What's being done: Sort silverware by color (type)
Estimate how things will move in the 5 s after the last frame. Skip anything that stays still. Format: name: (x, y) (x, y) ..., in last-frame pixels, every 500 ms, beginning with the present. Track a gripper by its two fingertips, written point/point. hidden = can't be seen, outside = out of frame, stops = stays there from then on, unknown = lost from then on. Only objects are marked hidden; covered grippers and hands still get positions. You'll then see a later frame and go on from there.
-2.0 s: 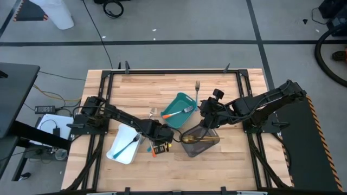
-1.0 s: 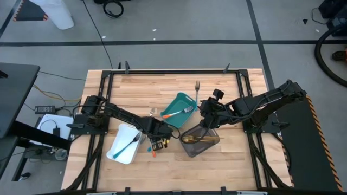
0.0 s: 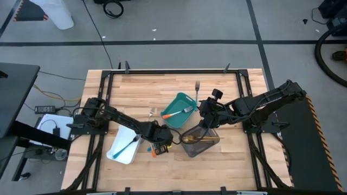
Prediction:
teal-handled fork: (157, 141) (158, 138) (164, 136) (163, 136) (150, 138) (136, 138) (127, 141) (123, 141) (124, 142) stops
robot's left gripper: (160, 137)/(161, 142) (163, 140)/(163, 140) (169, 137)/(169, 137) (171, 132)/(171, 132) (151, 138)/(151, 139) (139, 136)/(140, 136) (129, 138)/(129, 138) (125, 138)/(125, 139) (127, 139)/(127, 139) (127, 140)/(129, 143) (135, 126)/(137, 129)
robot's right gripper: (197, 106)/(200, 102) (197, 107)/(199, 102) (197, 107)/(199, 102) (197, 107)/(199, 102) (197, 107)/(199, 102) (195, 104)/(197, 98) (187, 95)/(189, 90) (181, 94)/(182, 88) stops

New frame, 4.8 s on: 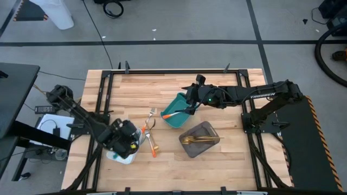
orange-handled fork: (147, 121) (147, 121) (147, 121) (147, 121) (147, 119) (154, 115) (165, 110) (173, 108) (175, 109) stops
robot's left gripper: (133, 133)/(135, 136) (138, 118)/(140, 120) (147, 113)/(149, 116) (147, 115)/(149, 119) (148, 116)/(150, 119) (153, 108)/(153, 108) (171, 98)/(171, 98) (181, 106)/(181, 106) (181, 108)/(181, 109) (179, 105)/(180, 109) (168, 112)/(169, 115)
robot's right gripper: (180, 94)/(182, 88) (183, 99)/(185, 94) (190, 109)/(192, 104) (193, 113)/(195, 108) (193, 112)/(195, 107) (193, 111)/(194, 106) (192, 106)/(194, 101) (192, 104)/(194, 100) stops

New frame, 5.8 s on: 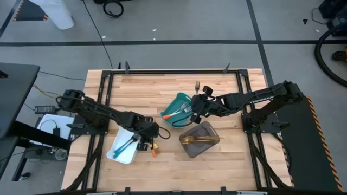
teal-handled fork: (126, 142) (125, 143) (122, 147) (124, 150) stops
gold fork: (152, 136) (152, 136) (152, 136) (152, 136) hidden hidden (164, 127) (168, 127) (170, 126) (170, 124) (172, 124)
white tray: (125, 144) (125, 144) (126, 147) (126, 150) stops
robot's left gripper: (152, 137)/(151, 140) (155, 140)/(154, 143) (154, 140)/(152, 142) (153, 141)/(152, 142) (152, 140)/(152, 140) (153, 139)/(152, 140) (161, 127)/(161, 128) (171, 124)/(171, 125) (173, 125)/(173, 126) (172, 126)/(172, 127) (168, 124)/(168, 128)
robot's right gripper: (189, 104)/(191, 100) (189, 102)/(190, 98) (188, 103)/(190, 99) (188, 103)/(190, 99) (188, 103)/(189, 99) (187, 103)/(189, 99) (187, 108)/(188, 104) (177, 118)/(178, 113) (170, 120)/(171, 115) (167, 123)/(167, 119) (170, 120)/(171, 119)

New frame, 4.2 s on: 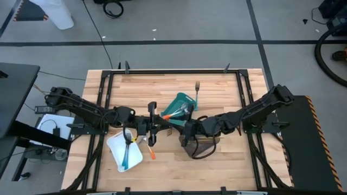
gold fork: (171, 126) (170, 123) (175, 125) (183, 131) hidden hidden hidden hidden (201, 140) stops
robot's left gripper: (172, 125)/(172, 126) (172, 125)/(172, 127) (163, 130)/(162, 134) (142, 136)/(141, 140) (128, 138)/(127, 142) (127, 138)/(126, 141) (127, 138)/(126, 141) (128, 140)/(127, 144) (134, 144)/(134, 147) (123, 138)/(123, 141) (118, 131)/(120, 135)
robot's right gripper: (168, 123)/(169, 118) (167, 122)/(167, 120) (173, 123)/(174, 121) (182, 133)/(182, 131) (202, 132)/(202, 131) (208, 135)/(208, 134) (211, 141)/(211, 139) (210, 139)/(209, 135) (199, 127)/(199, 123) (187, 117)/(187, 113) (182, 110)/(183, 107)

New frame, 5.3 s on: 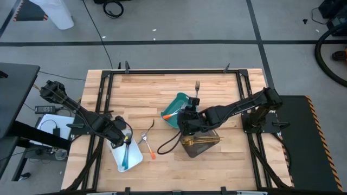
teal-handled fork: (126, 151) (126, 149) (126, 148) (126, 145) (127, 139) (128, 135) stops
white tray: (125, 152) (125, 150) (125, 149) (125, 146) (127, 141) (128, 135) (128, 134) (128, 134) (128, 133) stops
teal-handled fork: (127, 153) (127, 152) (127, 151) (127, 148) (129, 142) (130, 137) (130, 136) (130, 136) (130, 135) stops
light-blue-handled fork: (147, 132) (147, 132) (147, 132) (148, 131) (151, 131) (154, 131) stops
robot's left gripper: (117, 130)/(119, 135) (125, 128)/(125, 131) (127, 126)/(128, 128) (132, 126)/(131, 127) (132, 122)/(132, 123) (134, 114)/(134, 116) (137, 113)/(138, 119) (155, 128)/(156, 134) (158, 142)/(155, 148) (156, 144)/(151, 147) (153, 148)/(152, 148)
robot's right gripper: (181, 113)/(182, 110) (182, 112)/(183, 109) (182, 112)/(182, 109) (182, 112)/(182, 109) (181, 112)/(182, 109) (181, 112)/(182, 109) (183, 113)/(184, 110) (189, 114)/(189, 110) (187, 114)/(188, 111) stops

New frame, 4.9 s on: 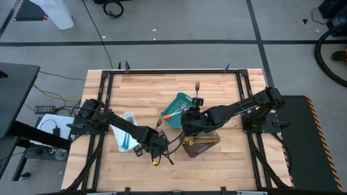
orange-handled fork: hidden hidden hidden (168, 138) (173, 139) (174, 137) (175, 136) (176, 135) (176, 132) (176, 118) (176, 113)
robot's left gripper: (154, 148)/(152, 149) (156, 145)/(156, 145) (165, 140)/(165, 140) (170, 137)/(170, 137) (175, 137)/(175, 137) (176, 135)/(176, 135) (176, 135)/(176, 136) (177, 130)/(177, 132) (170, 124)/(170, 129) (157, 133)/(157, 139) (153, 137)/(153, 143)
robot's right gripper: (186, 114)/(187, 111) (190, 115)/(190, 112) (184, 119)/(184, 116) (182, 124)/(183, 120) (174, 127)/(175, 121) (172, 131)/(174, 121) (171, 129)/(172, 124) (172, 125)/(172, 125) (172, 125)/(172, 125) (169, 118)/(169, 118) (172, 110)/(172, 110)

